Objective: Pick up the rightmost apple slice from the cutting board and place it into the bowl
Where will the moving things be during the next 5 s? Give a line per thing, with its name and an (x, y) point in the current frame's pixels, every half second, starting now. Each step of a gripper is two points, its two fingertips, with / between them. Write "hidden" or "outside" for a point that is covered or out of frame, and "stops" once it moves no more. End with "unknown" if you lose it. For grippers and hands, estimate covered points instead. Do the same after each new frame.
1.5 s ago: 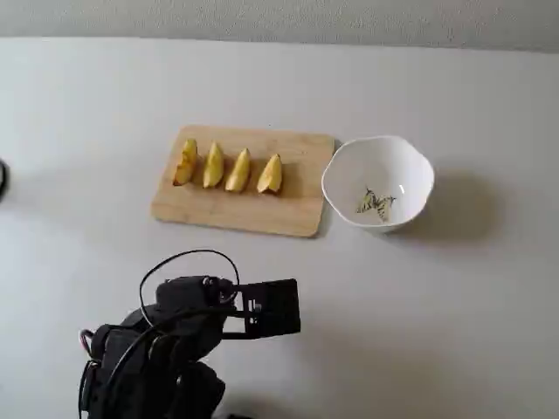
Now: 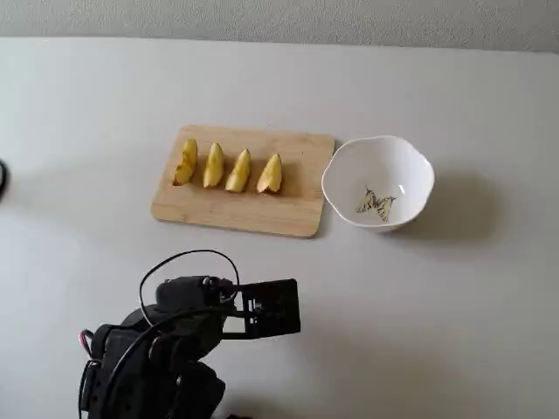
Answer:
red-skinned apple slice: (271, 175) (271, 175) (271, 175) hidden (271, 175) (271, 175) (273, 175) (279, 174) (279, 186) (286, 197) (288, 202)
black robot gripper: (229, 284)/(222, 285) (222, 271)/(215, 271) (209, 230)/(202, 230) (232, 212)/(210, 215) (256, 196)/(231, 188) (286, 196)/(257, 188) (296, 192)/(262, 186) (304, 189)/(268, 183) (298, 189)/(272, 182) (292, 184)/(270, 175) (302, 180)/(280, 168)

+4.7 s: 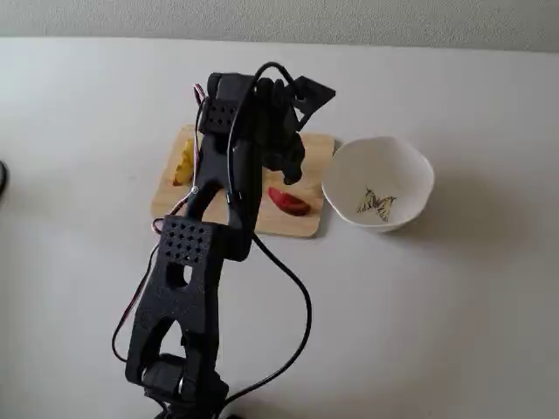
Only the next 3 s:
black robot gripper: (289, 182)/(270, 172) (295, 179)/(278, 164) (257, 188)/(261, 162) (274, 221)/(287, 191) (274, 219)/(287, 192) stops

